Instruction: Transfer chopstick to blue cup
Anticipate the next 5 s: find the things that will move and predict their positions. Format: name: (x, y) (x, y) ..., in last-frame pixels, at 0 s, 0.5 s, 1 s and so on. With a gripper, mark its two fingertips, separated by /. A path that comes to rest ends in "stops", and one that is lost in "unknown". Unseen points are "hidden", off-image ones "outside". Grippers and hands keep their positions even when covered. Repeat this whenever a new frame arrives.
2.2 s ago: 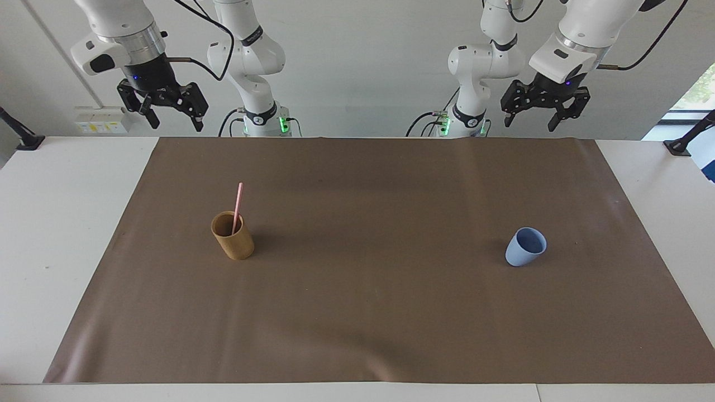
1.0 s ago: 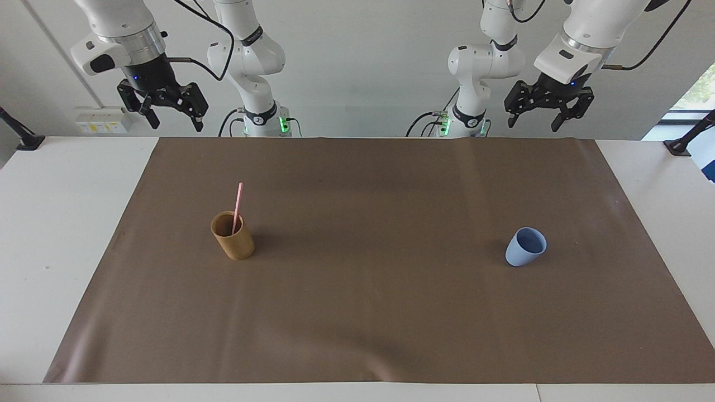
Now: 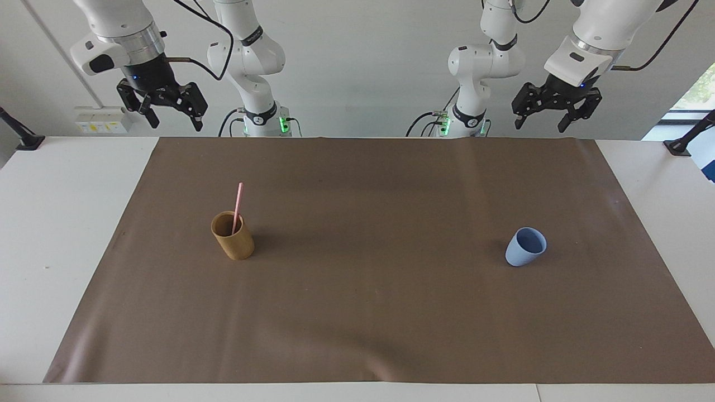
blue cup: (525, 247) (525, 247) (525, 247) (525, 247) (525, 247) (525, 247) (525, 247) (525, 247) (525, 247) (524, 245) (507, 243)
robot's left gripper: (520, 126)/(560, 129) (520, 126)/(560, 129) (522, 129)/(562, 131) (523, 131)/(564, 134) (544, 151)/(584, 153) (554, 211)/(589, 211) (541, 238)/(573, 237) (529, 242)/(559, 242) (525, 246)/(551, 246) (529, 248)/(541, 248) (526, 248)/(528, 248)

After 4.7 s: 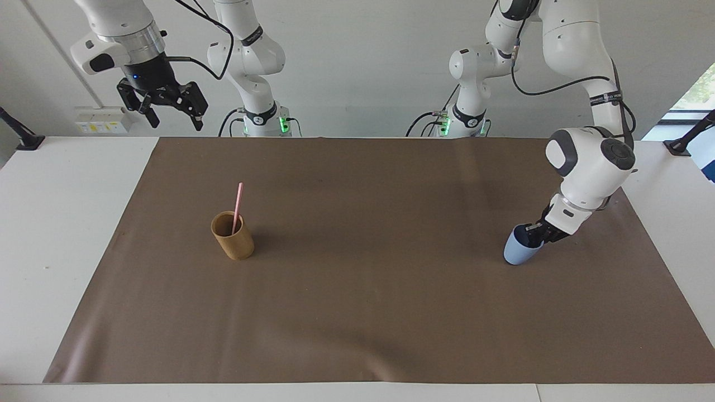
blue cup: (523, 245) (497, 242) (454, 233) (411, 221) (395, 214) (389, 212) stops
robot's left gripper: (532, 248)/(535, 248) (517, 248)/(518, 248) (465, 240)/(466, 240) (415, 222)/(416, 222) (405, 217)/(406, 217) (398, 213)/(399, 213) (389, 213)/(407, 211) (396, 204)/(426, 202) (475, 185)/(510, 188) (508, 144)/(549, 149) (507, 132)/(549, 137)
robot's right gripper: (158, 125)/(199, 128) (158, 125)/(199, 128) (158, 125)/(199, 128) (158, 125)/(199, 128) (158, 125)/(199, 128) (158, 125)/(199, 128) (158, 125)/(199, 128) (158, 125)/(199, 128) (158, 124)/(199, 127) (185, 144)/(219, 150) (219, 180)/(242, 194)

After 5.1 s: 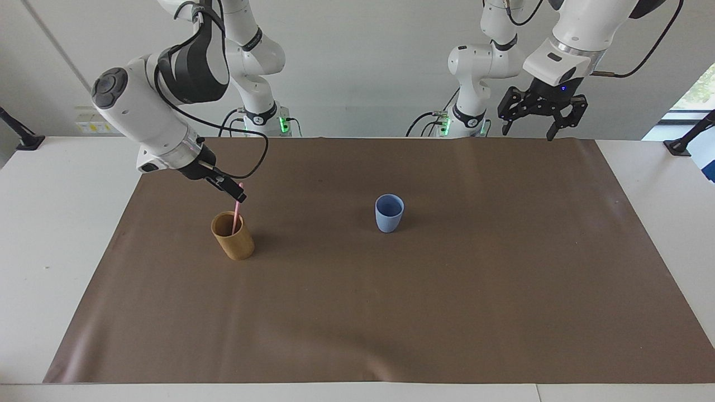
pink chopstick: (236, 216) (236, 216) (236, 216) (239, 217) (231, 216) (229, 193) (261, 171) (324, 163) (381, 164) (399, 173) (392, 181)
robot's left gripper: (507, 132)/(549, 137) (516, 135)/(558, 141) (527, 146)/(569, 152) (528, 144)/(570, 149) (526, 136)/(566, 138) (526, 134)/(566, 136) (526, 134)/(566, 137) (528, 135)/(568, 138) stops
robot's right gripper: (220, 183)/(243, 198) (230, 192)/(249, 208) (236, 192)/(254, 204) (246, 197)/(248, 198) (237, 189)/(239, 191) (231, 162)/(233, 163) (268, 135)/(270, 136) (337, 128)/(339, 129) (397, 134)/(398, 136) (411, 143)/(413, 145) (405, 153)/(406, 155)

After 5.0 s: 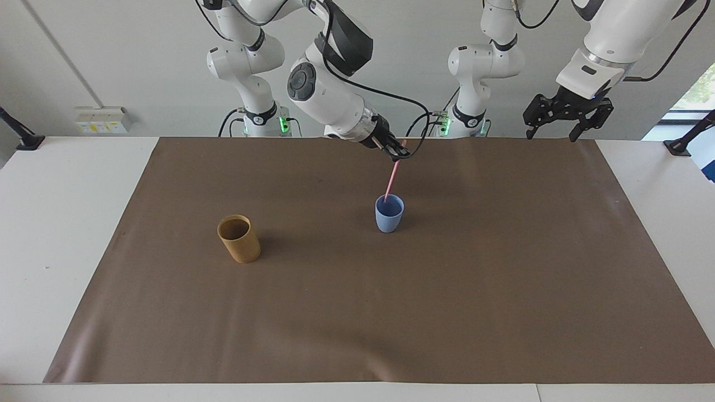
pink chopstick: (392, 181) (394, 185) (388, 197) (400, 194) stops
robot's right gripper: (405, 153)/(406, 155) (404, 167)/(405, 169) (389, 170)/(401, 185) (346, 182)/(365, 201) (274, 194)/(303, 205) (245, 160)/(280, 169) (198, 135)/(235, 145) (143, 130)/(183, 137) (153, 138)/(192, 145) (165, 128)/(204, 133) (165, 127)/(204, 133)

